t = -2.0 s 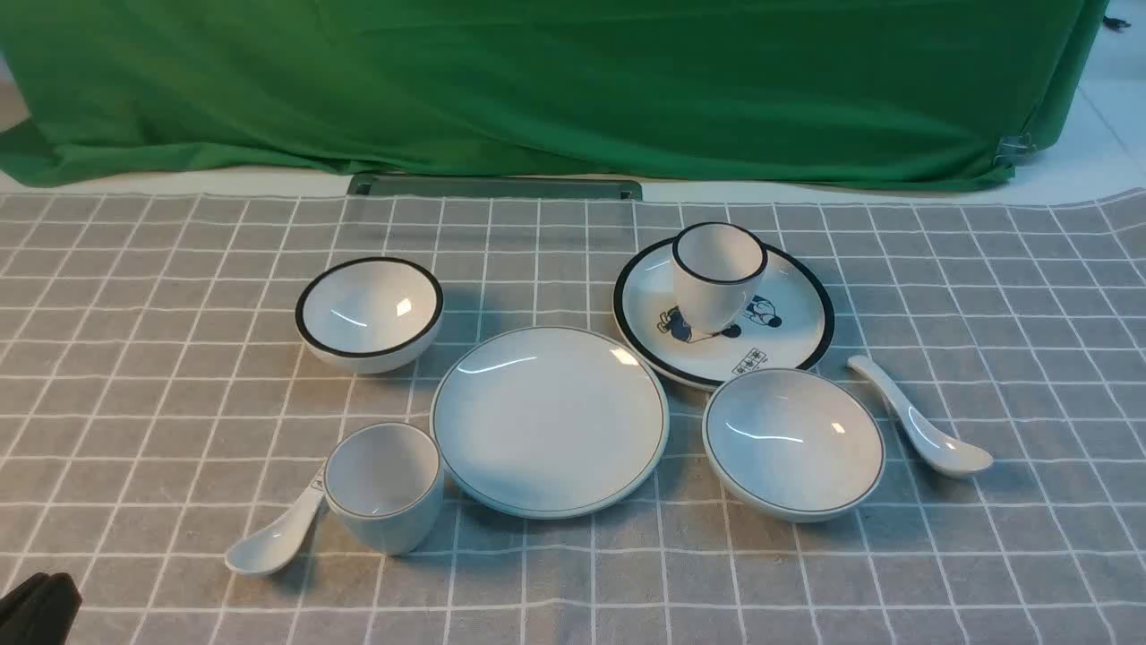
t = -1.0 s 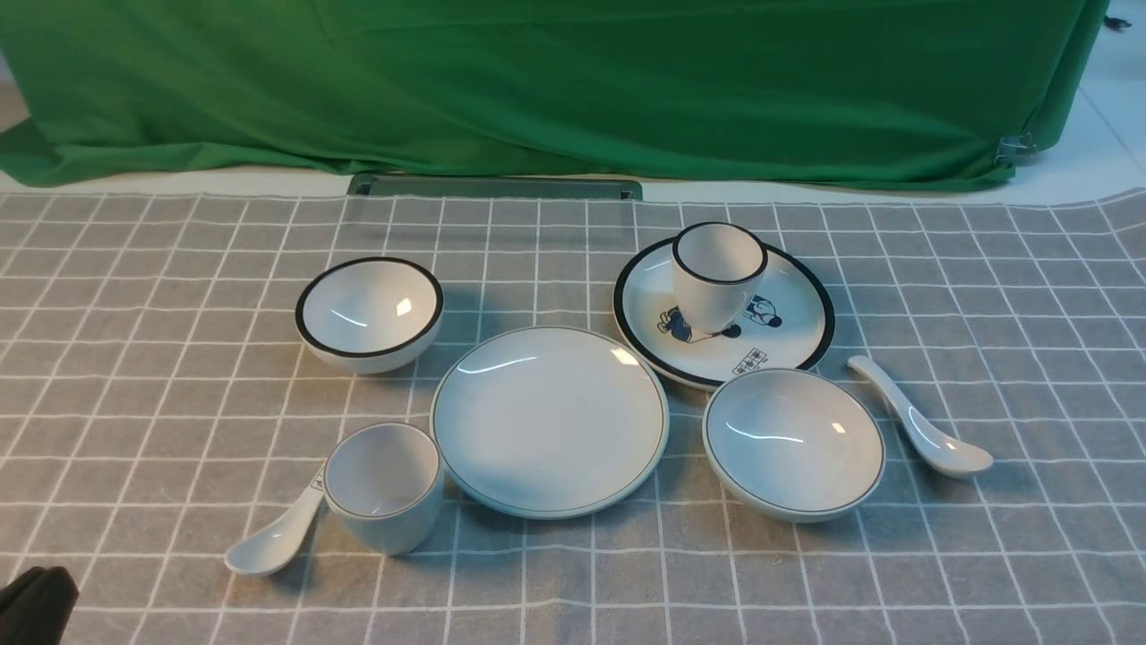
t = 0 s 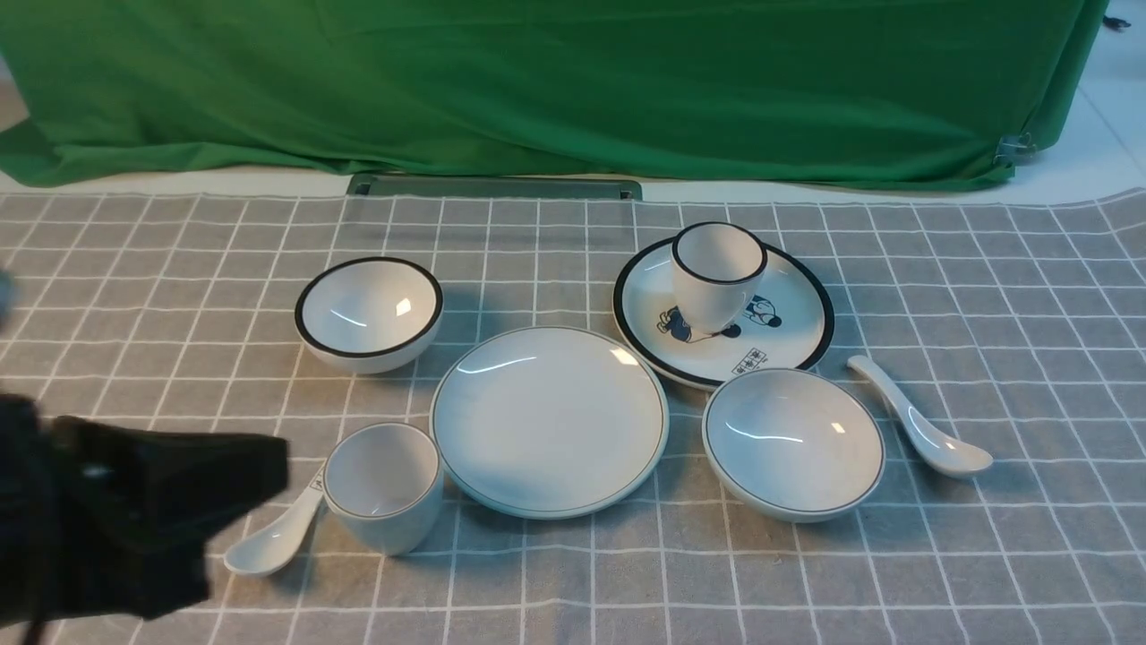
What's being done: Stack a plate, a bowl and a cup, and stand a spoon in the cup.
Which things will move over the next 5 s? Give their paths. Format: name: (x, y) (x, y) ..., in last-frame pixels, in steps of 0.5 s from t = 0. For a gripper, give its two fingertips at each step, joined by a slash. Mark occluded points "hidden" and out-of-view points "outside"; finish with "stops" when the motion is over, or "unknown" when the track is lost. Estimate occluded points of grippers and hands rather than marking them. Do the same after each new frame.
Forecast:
white bowl with thin rim line: (793, 444) (793, 444) (793, 444) (793, 444) (796, 443) (813, 434) (746, 404) (604, 365) (563, 380) (550, 398) (552, 400)
robot's left gripper: (274, 465)/(277, 466) (302, 534)/(305, 536) (305, 550)/(307, 552) (221, 571)/(224, 574) (208, 584)/(210, 587) (206, 611)/(209, 614) (198, 600)/(200, 603) (189, 560)/(191, 563) (189, 560)/(191, 563) (188, 569)/(190, 572) (152, 552)/(154, 555)
robot's right gripper: outside outside (1038, 475)/(1064, 467) (769, 493)/(808, 459) (727, 504)/(765, 462) (737, 481)/(751, 464) (708, 441)/(716, 431) (514, 401)/(521, 392) (505, 420)/(512, 410) (466, 438)/(505, 392) (514, 352)/(550, 308)

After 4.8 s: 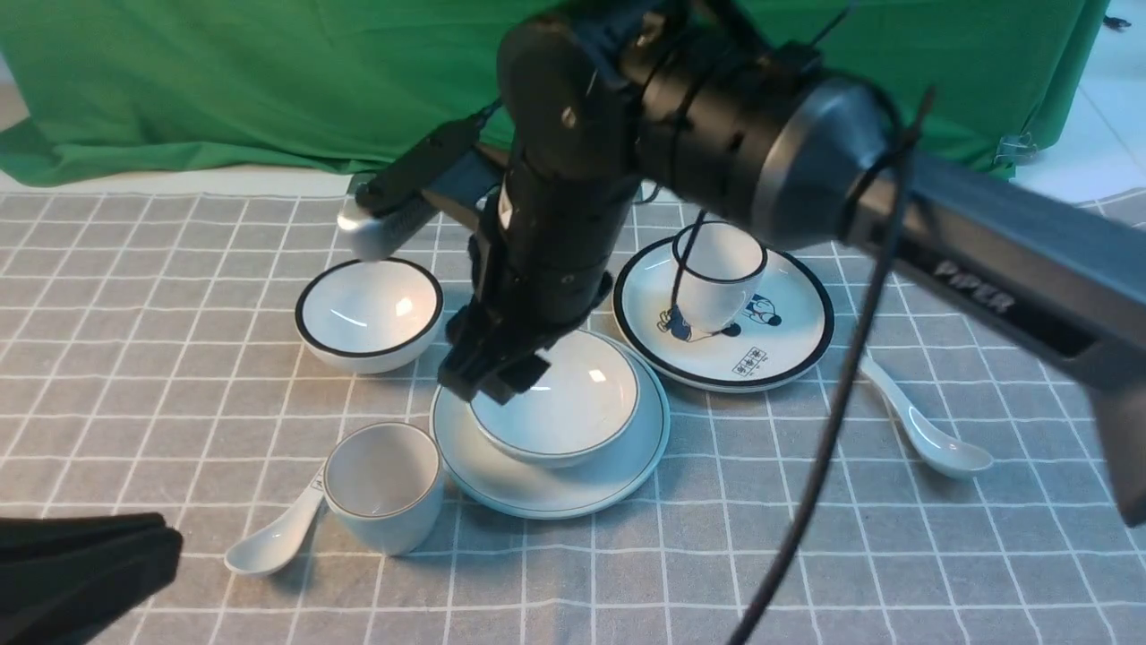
white cup with thin rim line: (383, 487) (383, 487) (382, 487) (375, 488) (389, 465) (546, 326) (549, 343) (552, 359) stops
robot's left gripper: (161, 551)/(164, 554) (282, 551)/(284, 553) (398, 487)/(412, 504) (401, 480)/(437, 523) (408, 504)/(410, 507) (596, 366)/(598, 369) (589, 406)/(591, 410) (579, 402)/(588, 417) (575, 281)/(625, 339) (402, 213)/(403, 215) (206, 356)/(207, 358)
robot's right gripper: (473, 374)/(515, 324) (699, 365)/(713, 345) (994, 460)/(1012, 435) (1094, 559)/(1115, 531) (1089, 566)/(1113, 535) (1075, 552)/(1101, 519) (1075, 552)/(1102, 519) (1071, 555)/(1105, 516) (1028, 458)/(1102, 406) (922, 401)/(976, 382) (847, 367)/(889, 347)

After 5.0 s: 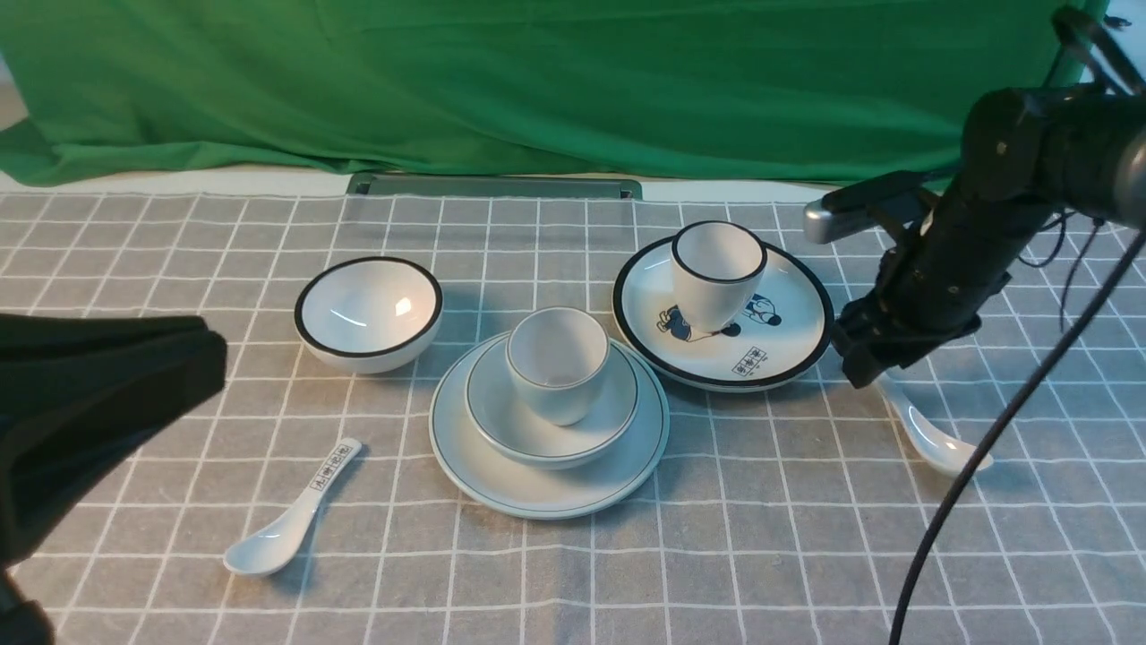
plain white ceramic spoon: (924, 425) (924, 425) (924, 425) (958, 440) (809, 358) (602, 257) (551, 259) (554, 298) (555, 316) stops
robot's left gripper: (206, 356)/(207, 358) (198, 351)/(200, 353) (197, 347)/(199, 349) (198, 370)/(200, 373) (196, 397)/(198, 399) (196, 399)/(197, 402) (196, 400)/(197, 402) (195, 401)/(197, 403) (193, 399)/(195, 402) (155, 435)/(157, 438) (157, 560)/(159, 562)
robot's right gripper: (847, 367)/(889, 347) (871, 375)/(914, 359) (851, 390)/(889, 375) (882, 410)/(900, 403) (774, 277)/(798, 267) (547, 170)/(573, 158) (511, 206)/(534, 196) (528, 234)/(552, 224) (525, 242)/(562, 225) (700, 345)/(737, 317) (943, 535)/(949, 530)

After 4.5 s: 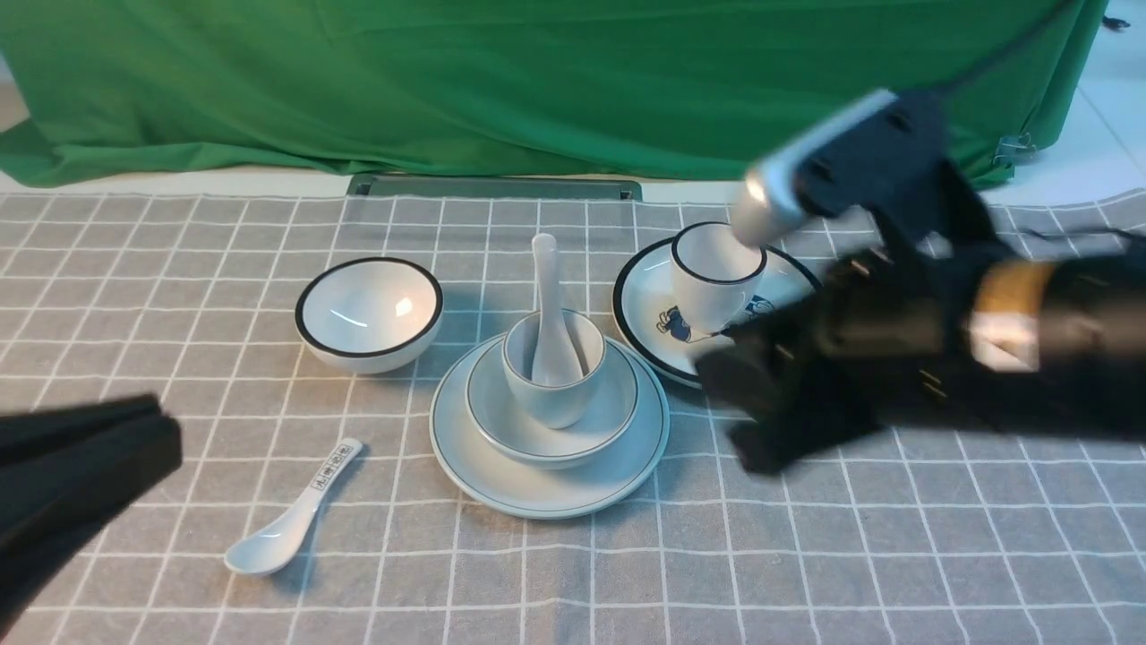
robot's left gripper: (155, 435)/(157, 438) (157, 560)/(159, 562) (223, 639)/(225, 641) (223, 640)/(224, 642) (223, 640)/(225, 642) (223, 640)/(225, 642) (223, 640)/(225, 642) (223, 640)/(225, 642) (223, 640)/(225, 642) (114, 522)/(117, 523) (105, 597)/(107, 598)
robot's right gripper: (700, 345)/(737, 317) (943, 535)/(949, 530) (993, 526)/(1001, 519) outside outside outside outside outside outside stops

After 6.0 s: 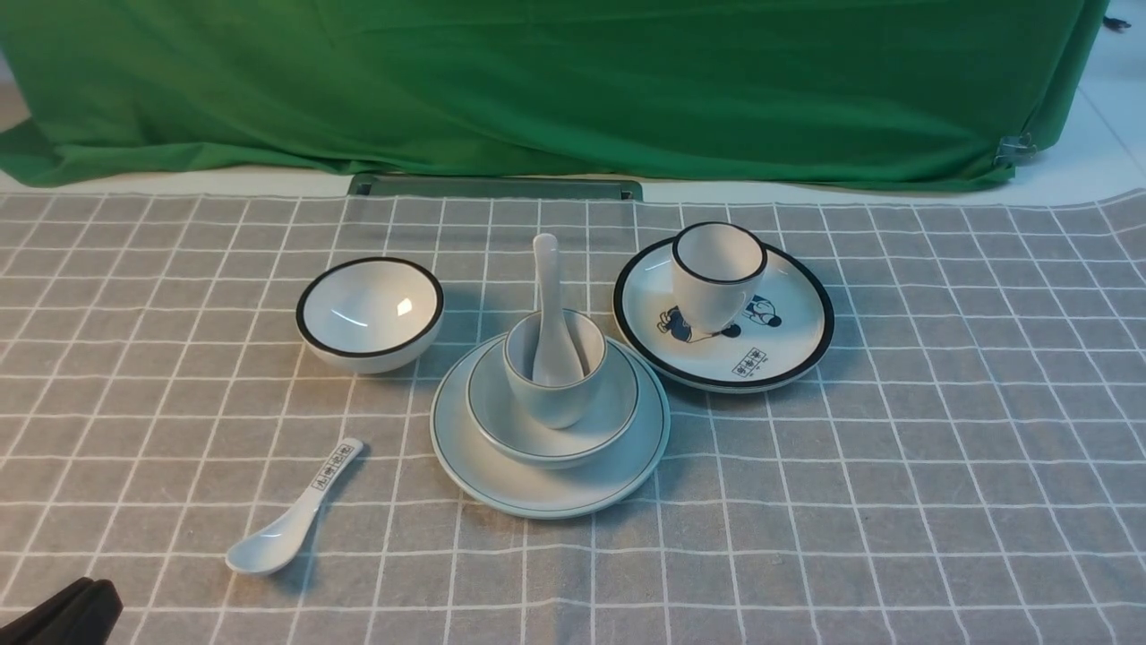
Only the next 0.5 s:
robot's left gripper: (107, 600)/(109, 600) (74, 593)/(77, 593)

